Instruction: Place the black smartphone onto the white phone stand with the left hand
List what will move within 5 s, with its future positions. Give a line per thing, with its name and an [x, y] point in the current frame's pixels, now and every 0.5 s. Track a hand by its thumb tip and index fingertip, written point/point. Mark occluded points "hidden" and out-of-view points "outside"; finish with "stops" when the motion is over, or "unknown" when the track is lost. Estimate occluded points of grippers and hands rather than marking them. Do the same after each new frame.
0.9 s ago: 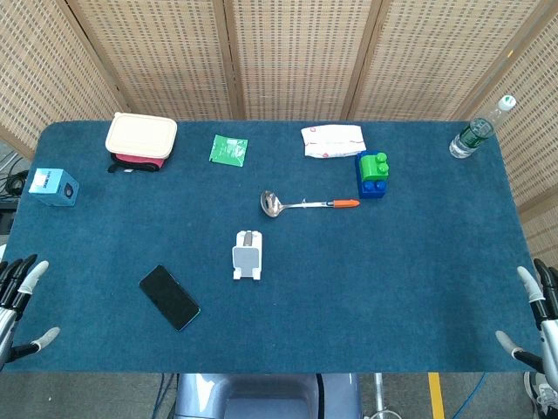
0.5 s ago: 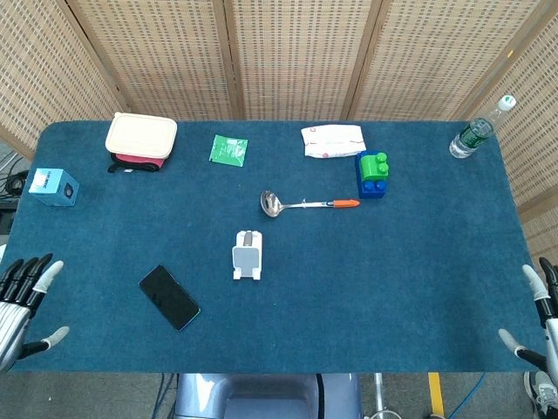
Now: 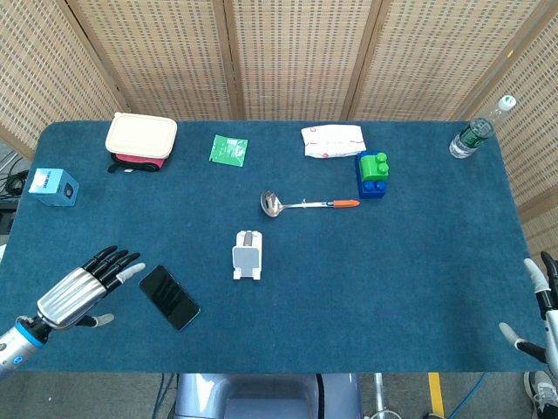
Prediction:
black smartphone: [169, 298] [169, 298] [169, 298] [169, 298] [168, 297] [167, 288] [195, 249] [214, 251] [225, 250] [234, 251] [241, 254]
left hand: [112, 317]/[144, 265] [130, 313]/[169, 276] [139, 310]/[180, 279] [146, 311]/[188, 283] [149, 309]/[185, 284] [148, 299]/[183, 275] [183, 259]/[219, 245] [192, 247]/[235, 258] [204, 244]/[246, 256] [215, 243]/[257, 257] [222, 245]/[267, 261]
right hand: [501, 325]/[526, 260] [502, 323]/[527, 258] [507, 320]/[534, 255] [508, 319]/[536, 255] [510, 320]/[539, 255] [511, 320]/[541, 255] [511, 319]/[541, 254] [518, 319]/[552, 253] [524, 317]/[556, 253] [528, 315]/[556, 253] [530, 314]/[556, 252]

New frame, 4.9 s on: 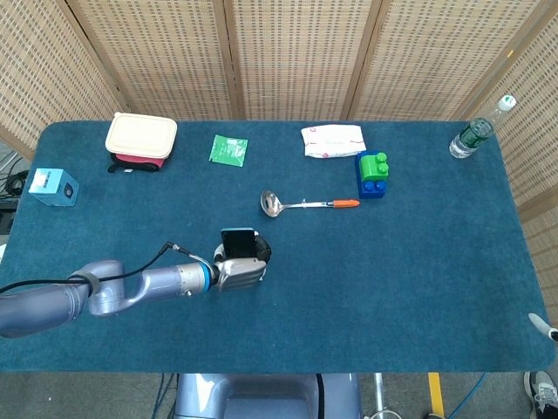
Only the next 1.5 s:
left hand: [221, 246]/[264, 261] [222, 240]/[276, 262] [223, 230]/[288, 251] [166, 229]/[201, 199]

